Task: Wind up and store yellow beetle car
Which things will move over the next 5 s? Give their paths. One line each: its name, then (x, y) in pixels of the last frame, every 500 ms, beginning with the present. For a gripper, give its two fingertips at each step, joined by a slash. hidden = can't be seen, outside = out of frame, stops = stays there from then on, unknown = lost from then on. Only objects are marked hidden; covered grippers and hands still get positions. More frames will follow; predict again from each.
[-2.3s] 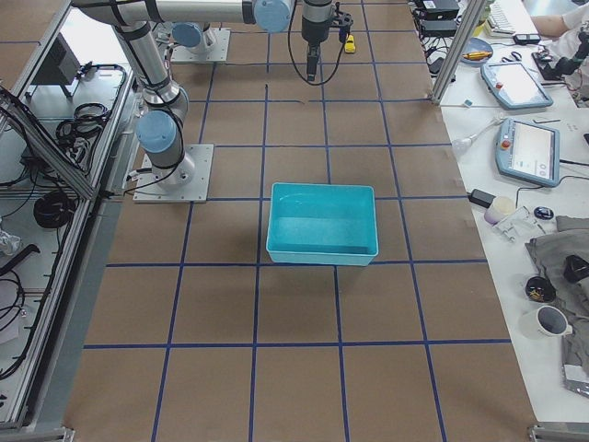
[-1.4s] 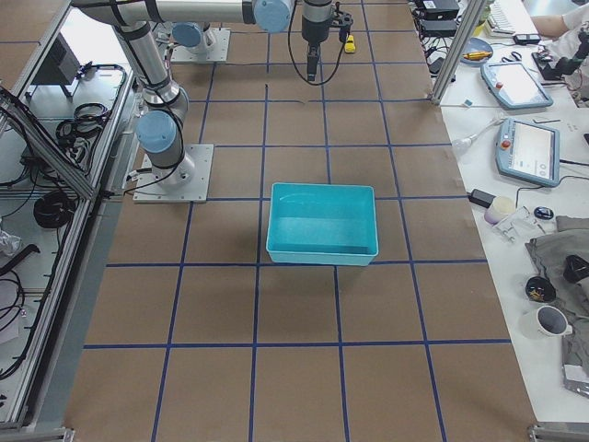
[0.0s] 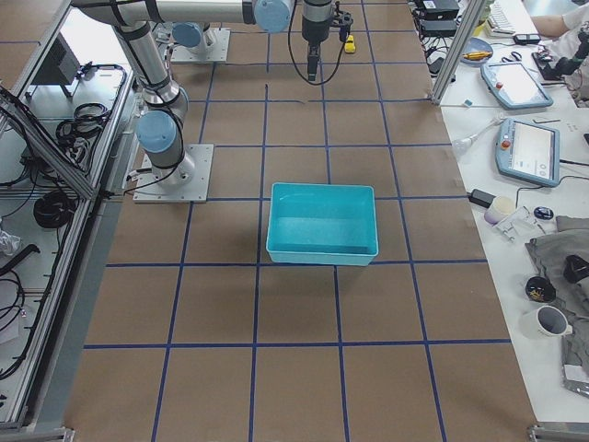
robot's left gripper: outside outside outside (333, 10)/(319, 18) (346, 28)/(327, 29) (361, 36)/(343, 34) (360, 39)/(342, 37) (357, 39)/(339, 38) (359, 41)/(341, 41) stops

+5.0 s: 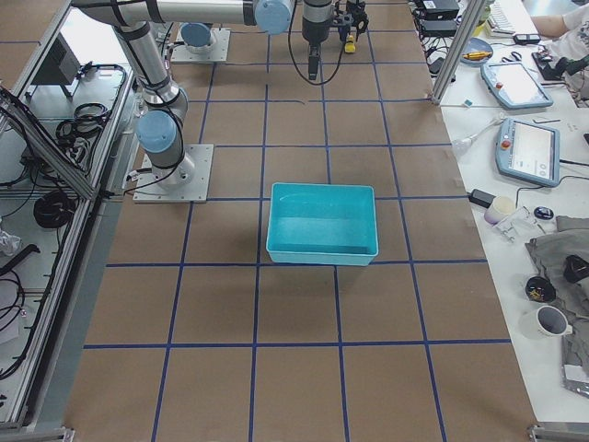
robot's left gripper: (356, 42)/(344, 42) (355, 42)/(344, 42) (354, 43)/(346, 42) (354, 42)/(346, 42) (353, 40)/(345, 40) (353, 38)/(345, 38) (352, 34)/(344, 34) (351, 32)/(343, 32) (350, 31)/(342, 30) (350, 30)/(342, 29) (355, 26)/(338, 25)

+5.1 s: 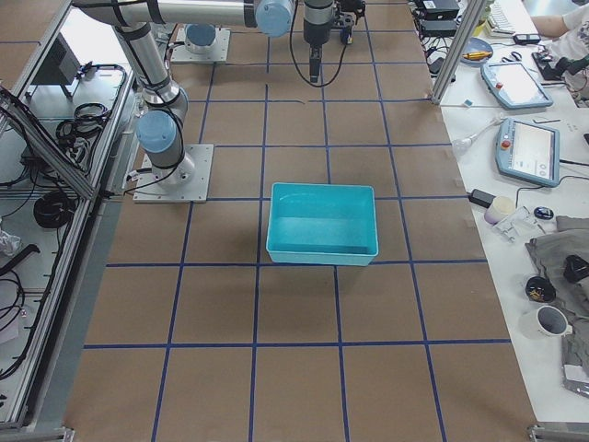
yellow beetle toy car: (349, 35) (351, 68) (353, 102) (355, 121) (356, 128) stops
robot's left gripper: (355, 25)/(338, 24) (355, 25)/(338, 24) (355, 24)/(337, 25) (347, 8)/(332, 17) outside outside stops
robot's right gripper: (316, 62)/(314, 82) (315, 63)/(313, 82) (315, 63)/(313, 82) (314, 63)/(312, 82) (315, 63)/(313, 82) (317, 67)/(315, 86) (337, 82)/(343, 101) (348, 98)/(367, 109) (348, 111)/(371, 112) (345, 120)/(367, 117) (342, 126)/(364, 124)

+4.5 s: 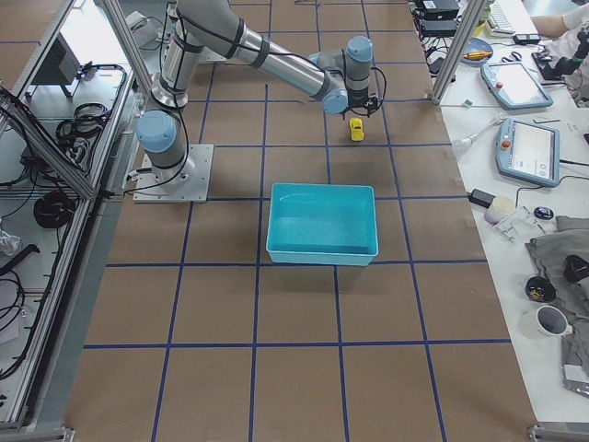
yellow beetle toy car: (356, 129) (355, 128) (355, 127) (359, 130) (369, 135) (361, 157) (346, 183) (334, 197) (322, 212) (314, 219) (312, 221)
robot's right gripper: (344, 120)/(367, 118) (342, 126)/(364, 125) (347, 129)/(358, 128) (353, 117)/(365, 117) (365, 130)/(379, 130) (356, 158)/(371, 159) (334, 185)/(348, 187) (321, 205)/(335, 206) (312, 211)/(326, 212) (310, 212)/(328, 215) (313, 202)/(340, 210)

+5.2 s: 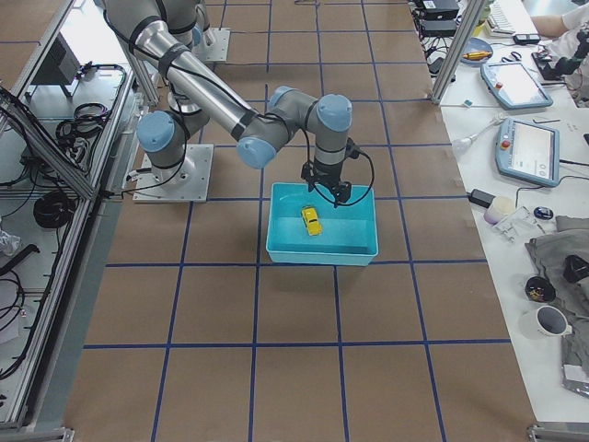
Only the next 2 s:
robot's right gripper: (313, 191)/(336, 206) (314, 158)/(317, 183) (322, 117)/(317, 140) (322, 91)/(318, 111) (316, 69)/(311, 87)

